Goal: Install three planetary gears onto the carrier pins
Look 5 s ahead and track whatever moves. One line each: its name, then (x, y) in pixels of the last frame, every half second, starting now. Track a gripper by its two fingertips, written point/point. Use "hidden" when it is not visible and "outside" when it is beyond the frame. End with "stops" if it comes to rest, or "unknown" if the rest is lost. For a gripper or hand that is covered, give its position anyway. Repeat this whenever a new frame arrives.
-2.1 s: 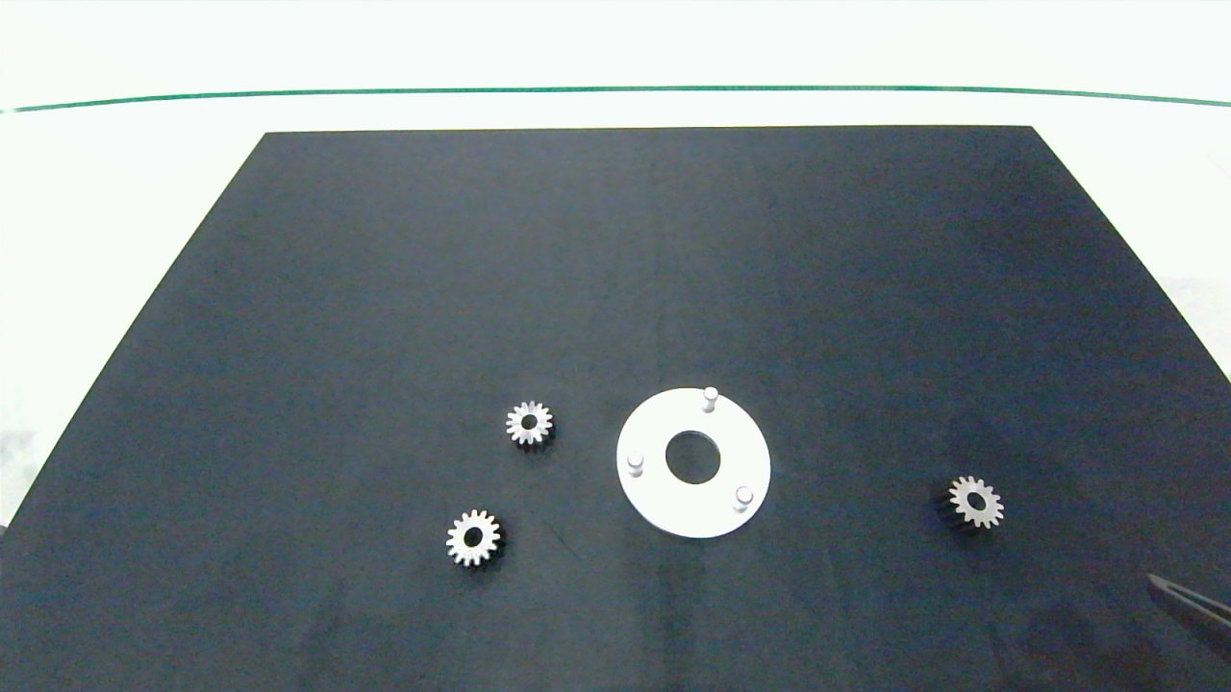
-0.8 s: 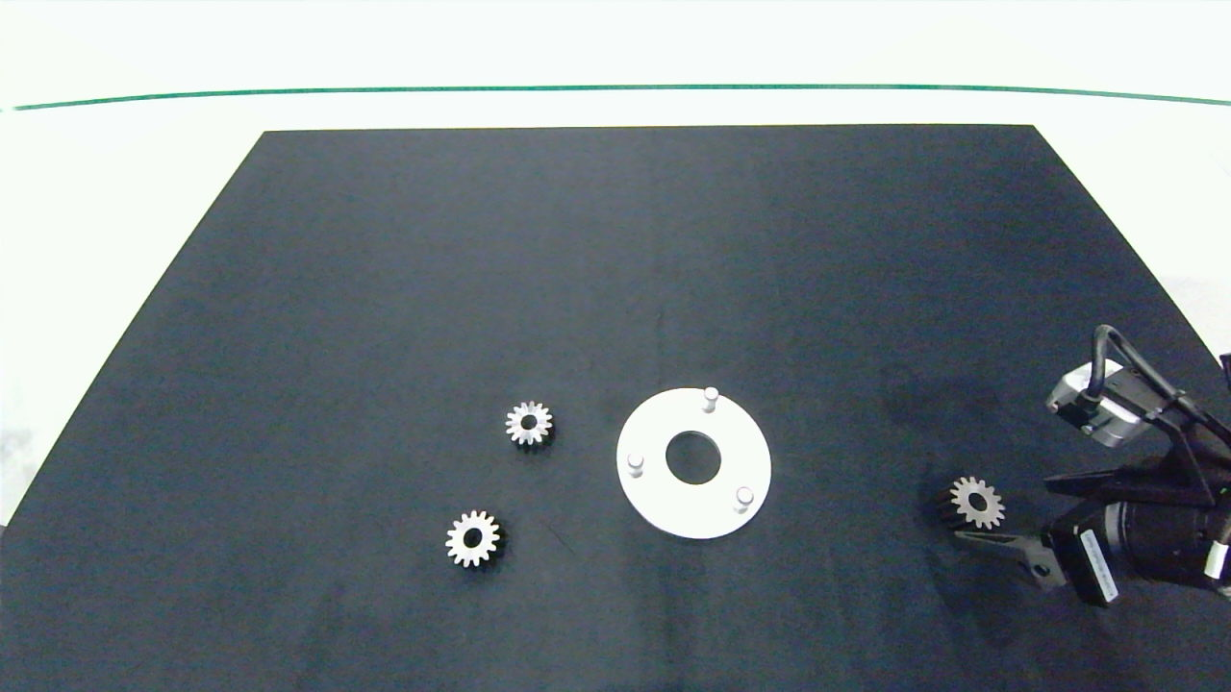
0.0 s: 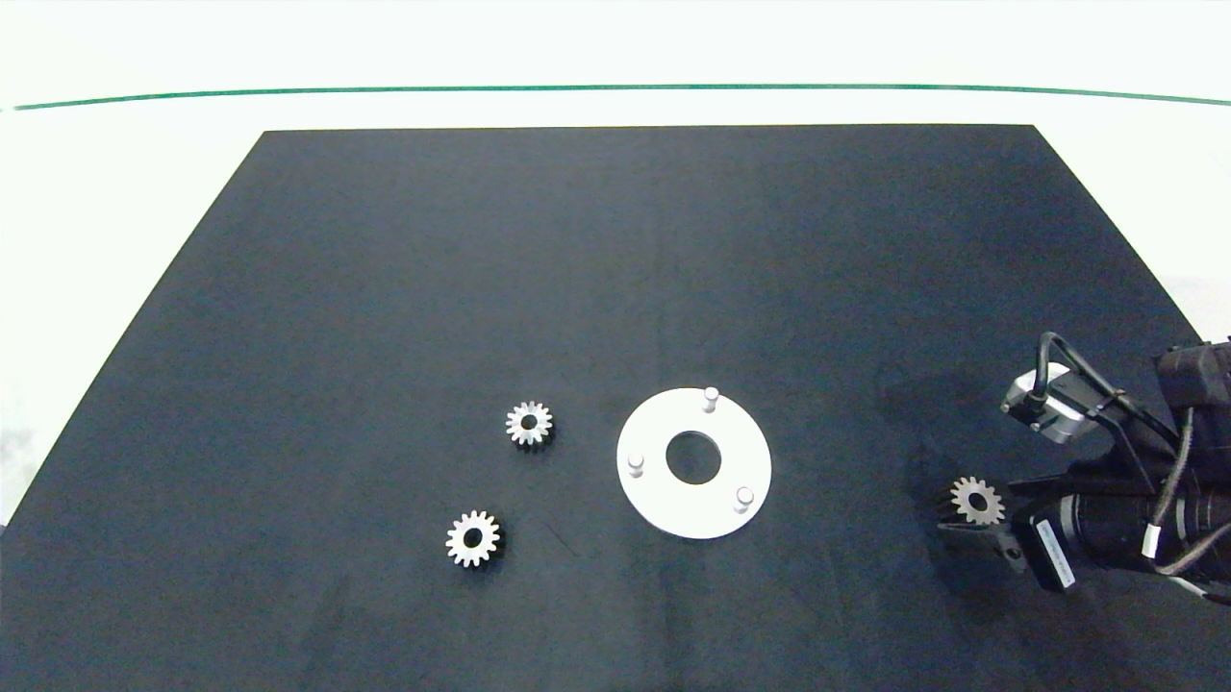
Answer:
small silver gear: (971, 504) (971, 504) (971, 504) (969, 502) (969, 502) (925, 492) (881, 482) (814, 492) (772, 496) (755, 490) (749, 490)
robot's right gripper: (946, 521)/(1009, 483) (945, 515)/(995, 485) (944, 508)/(981, 486) (950, 504)/(974, 489) (956, 500)/(969, 492) (958, 481)/(971, 471) (890, 468)/(903, 454) (793, 502)/(805, 486) (755, 494)/(766, 478) (743, 494)/(755, 479) (733, 490)/(745, 475)

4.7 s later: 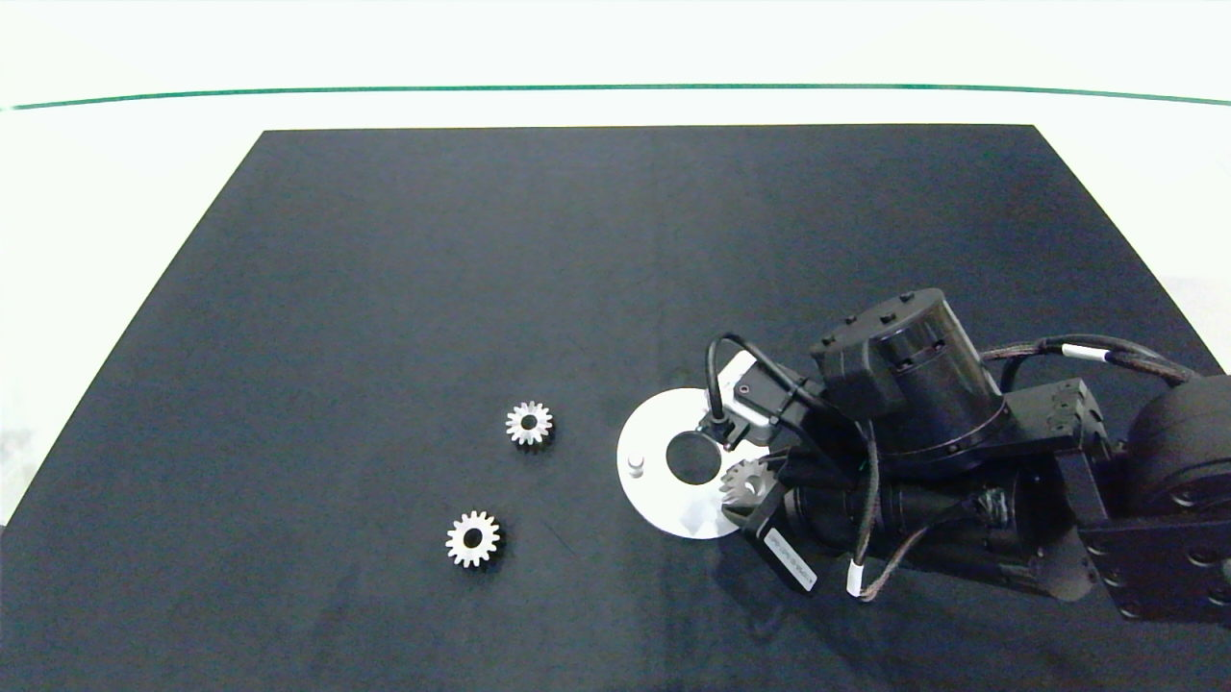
robot's left gripper: outside outside outside outside outside (60, 644)/outside (304, 529)/(393, 637) (406, 537)/(486, 637) (418, 498)/(500, 580) (429, 507)/(502, 578) (438, 504)/(500, 562)
robot's right gripper: (737, 490)/(749, 475) (735, 493)/(746, 478) (707, 535)/(775, 444) (706, 531)/(775, 443) (863, 481)/(960, 387) outside outside stops

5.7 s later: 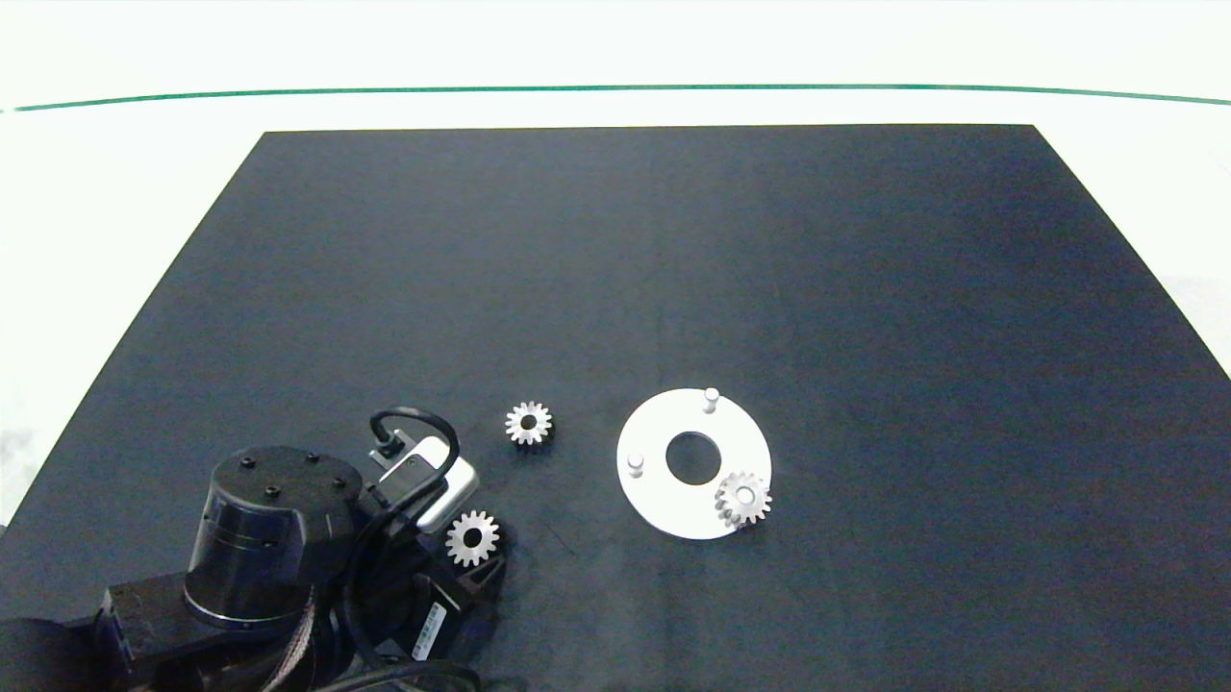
small silver gear: (475, 540) (472, 537) (474, 539) (476, 541) (506, 529) (578, 480) (637, 471) (650, 469) stops
robot's left gripper: (446, 516)/(490, 556) (451, 519)/(482, 547) (458, 523)/(477, 539) (464, 533)/(473, 541) (497, 529)/(506, 539) (563, 473)/(573, 483) (625, 461)/(634, 472) stops

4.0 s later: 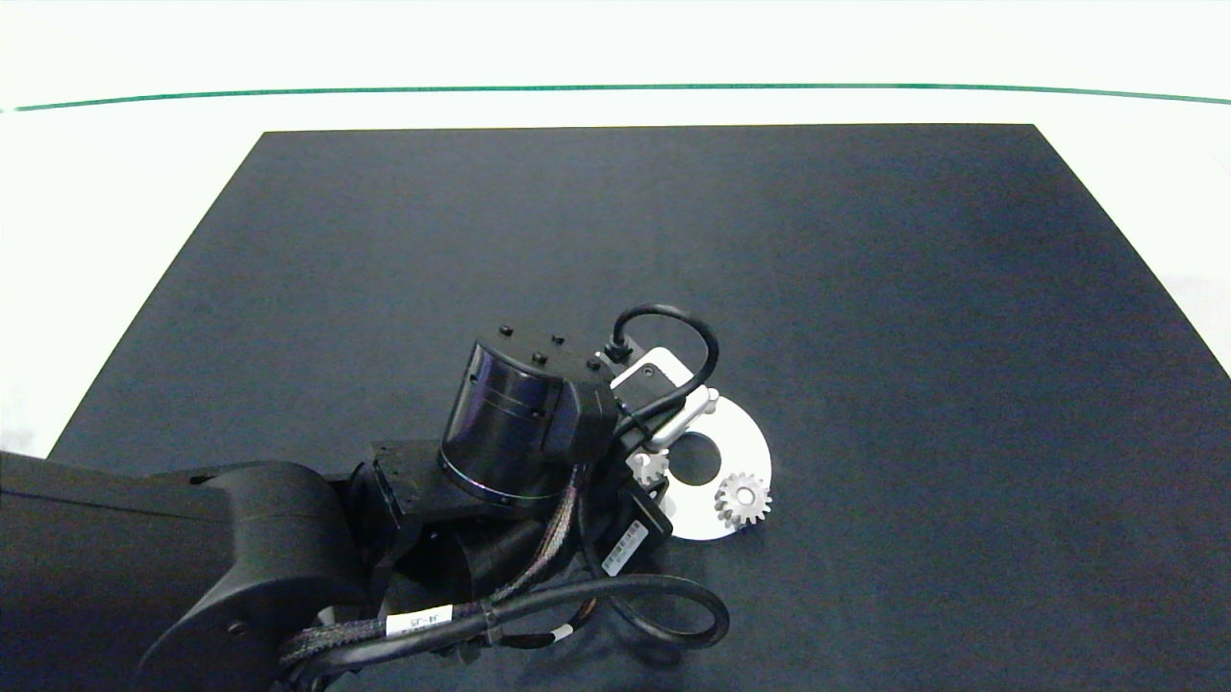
robot's left gripper: (634, 451)/(643, 462) (629, 454)/(638, 464) (632, 456)/(641, 466) (639, 451)/(647, 461) (637, 445)/(646, 455) (626, 444)/(635, 454) (622, 454)/(631, 464) (627, 449)/(636, 459) (598, 414)/(675, 501) (603, 405)/(681, 492) (597, 393)/(673, 484)

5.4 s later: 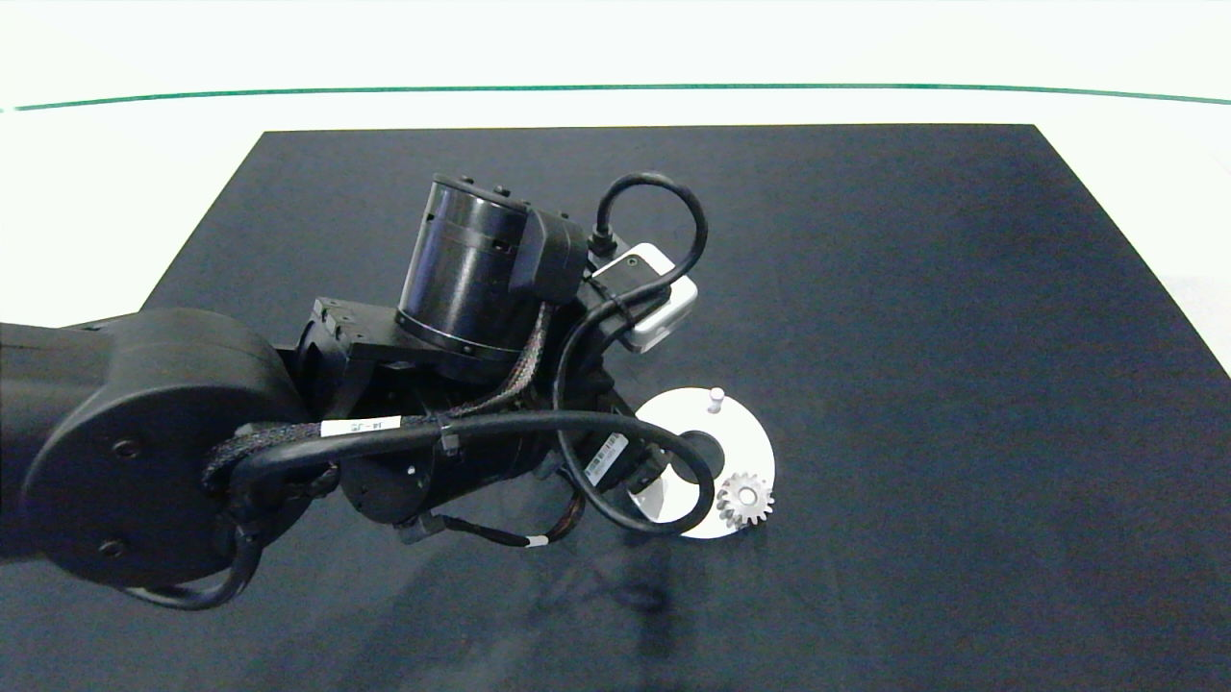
robot's left gripper: (582, 342)/(662, 435) (587, 345)/(665, 436) (588, 353)/(663, 443) (584, 353)/(657, 440) (578, 353)/(649, 438) (572, 351)/(642, 435) (576, 349)/(645, 432) (574, 349)/(642, 431) (560, 337)/(628, 417) (515, 317)/(586, 394) (464, 337)/(537, 409)

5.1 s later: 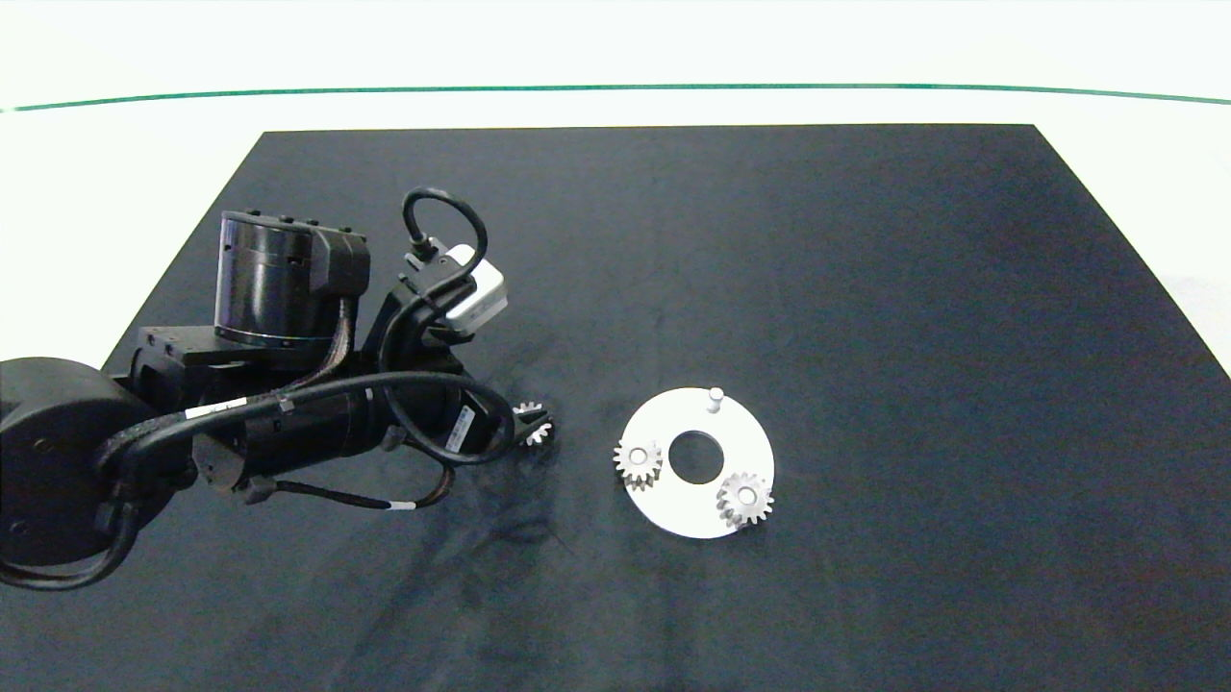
small silver gear: (529, 425) (529, 425) (529, 425) (529, 425) (529, 425) (529, 425) (529, 425) (531, 425) (529, 425) (529, 422) (533, 365)
robot's left gripper: (467, 340)/(540, 412) (489, 365)/(558, 439) (493, 384)/(559, 456) (495, 393)/(553, 458) (502, 398)/(551, 452) (510, 404)/(548, 446) (515, 409)/(543, 440) (521, 415)/(539, 435) (524, 421)/(532, 431) (526, 422)/(529, 424) (533, 364)/(535, 366)

